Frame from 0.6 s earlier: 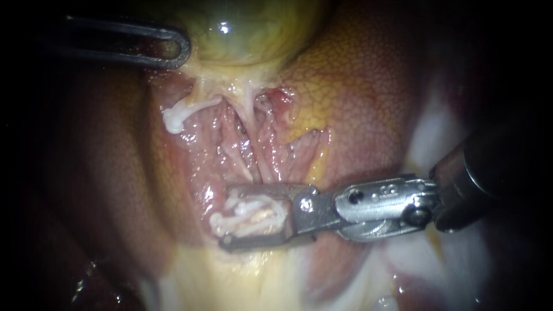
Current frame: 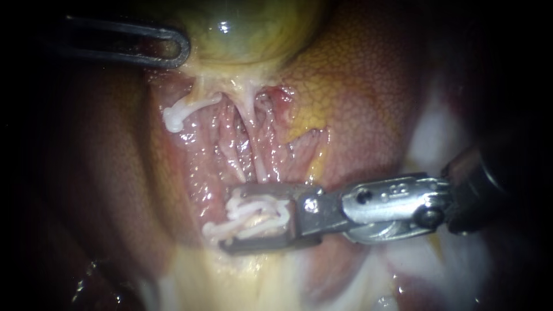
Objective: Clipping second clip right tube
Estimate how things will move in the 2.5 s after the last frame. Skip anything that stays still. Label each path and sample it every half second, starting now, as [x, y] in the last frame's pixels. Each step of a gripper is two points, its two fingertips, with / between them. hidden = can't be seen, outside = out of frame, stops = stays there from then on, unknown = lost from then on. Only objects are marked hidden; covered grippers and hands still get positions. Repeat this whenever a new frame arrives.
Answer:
white polymer surgical clip: [259, 216] [292, 196] [279, 189] [266, 182] [258, 196] [252, 193]
right gripper: [231, 190]/[222, 247] [262, 169]/[254, 231] [249, 167]/[245, 222] [237, 165]/[235, 213] [223, 184]/[230, 227] [212, 191]/[216, 214]

